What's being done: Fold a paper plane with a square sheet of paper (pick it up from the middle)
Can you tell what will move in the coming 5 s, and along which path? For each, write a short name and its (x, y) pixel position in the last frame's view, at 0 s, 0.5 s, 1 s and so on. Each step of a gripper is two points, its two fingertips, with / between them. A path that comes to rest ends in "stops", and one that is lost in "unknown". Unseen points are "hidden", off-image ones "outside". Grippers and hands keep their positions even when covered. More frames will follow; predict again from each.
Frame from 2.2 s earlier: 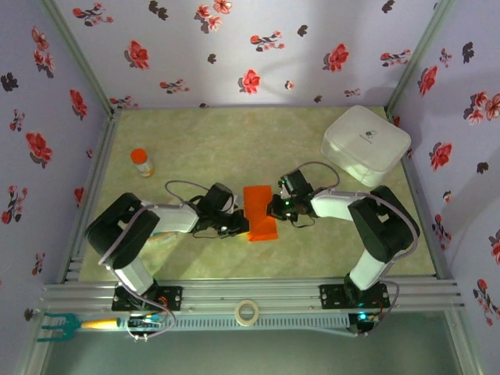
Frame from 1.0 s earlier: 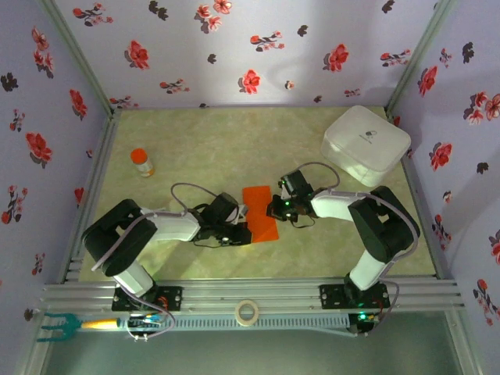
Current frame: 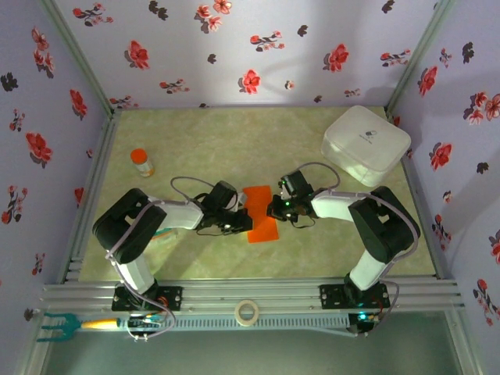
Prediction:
robot's left gripper: (253, 229)/(253, 229) (252, 218)/(253, 218) (251, 218)/(251, 218) (252, 210)/(252, 210) (249, 210)/(250, 209) (251, 200)/(252, 199) (246, 196)/(247, 196) (244, 192)/(245, 192) (241, 186)/(242, 185) (248, 191)/(249, 190) (258, 198)/(260, 197)
robot's right gripper: (269, 214)/(270, 214) (269, 214)/(270, 214) (269, 214)/(270, 214) (269, 214)/(270, 214) (269, 214)/(270, 214) (269, 214)/(270, 214) (269, 214)/(270, 214) (269, 214)/(270, 214) (269, 214)/(270, 214) (270, 205)/(276, 208) (282, 227)/(289, 232)

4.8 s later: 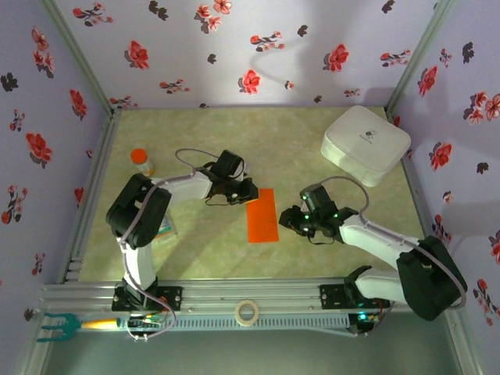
robot's left gripper: (256, 198)/(258, 197) (257, 196)/(259, 195) (254, 198)/(256, 198) (254, 198)/(256, 198) (254, 198)/(259, 197) (250, 189)/(256, 187) (238, 197)/(245, 198) (257, 218)/(265, 225) (270, 228)/(278, 241) (267, 225)/(272, 235) (270, 228)/(270, 228)
robot's right gripper: (281, 221)/(287, 224) (278, 228)/(286, 234) (272, 231)/(281, 237) (268, 219)/(276, 226) (269, 218)/(274, 222) (270, 216)/(270, 217) stops

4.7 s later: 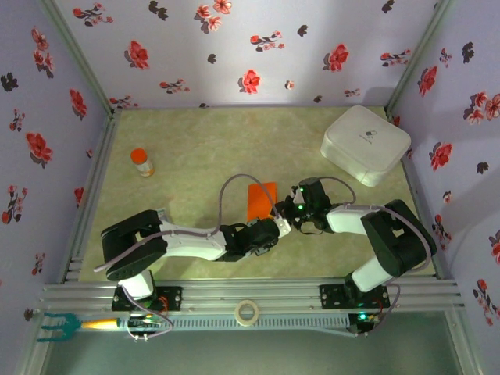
robot's left gripper: (268, 226)/(272, 232) (270, 228)/(270, 228) (264, 220)/(264, 220) (265, 221)/(265, 221) (261, 222)/(264, 223) (260, 221)/(264, 224) (261, 222)/(264, 224) (263, 222)/(263, 222) stops
robot's right gripper: (270, 213)/(271, 215) (271, 210)/(275, 215) (285, 212)/(288, 215) (269, 223)/(270, 223) (268, 220)/(268, 221) (268, 220)/(268, 221) (267, 219)/(268, 220) (271, 222)/(271, 222) (265, 220)/(266, 220) (265, 220)/(265, 220) (271, 228)/(272, 228)

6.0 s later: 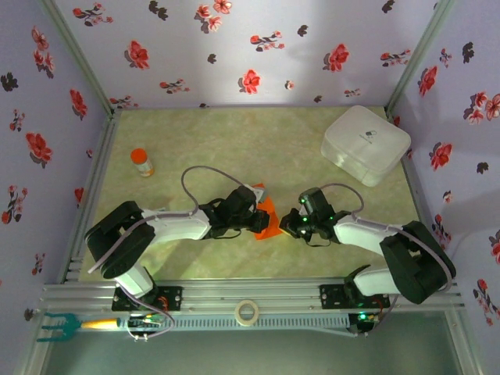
robot's right gripper: (280, 226)/(282, 228) (286, 218)/(289, 220) (283, 223)/(283, 223) (276, 225)/(276, 225) stops

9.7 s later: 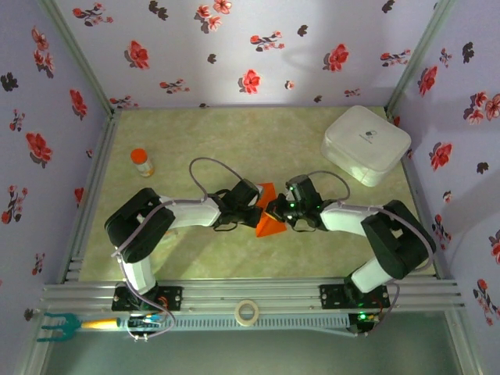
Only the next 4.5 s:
robot's left gripper: (258, 217)/(258, 217) (258, 217)/(259, 217) (259, 217)/(259, 217) (259, 217)/(259, 217) (259, 217)/(259, 217) (259, 217)/(259, 217) (259, 217)/(260, 217) (251, 214)/(261, 216) (266, 218)/(266, 218) (268, 224)/(268, 224)
robot's right gripper: (266, 211)/(266, 211) (268, 216)/(268, 216) (270, 209)/(270, 209) (274, 211)/(274, 211) (278, 206)/(278, 207) (278, 203)/(279, 204) (272, 212)/(272, 212) stops

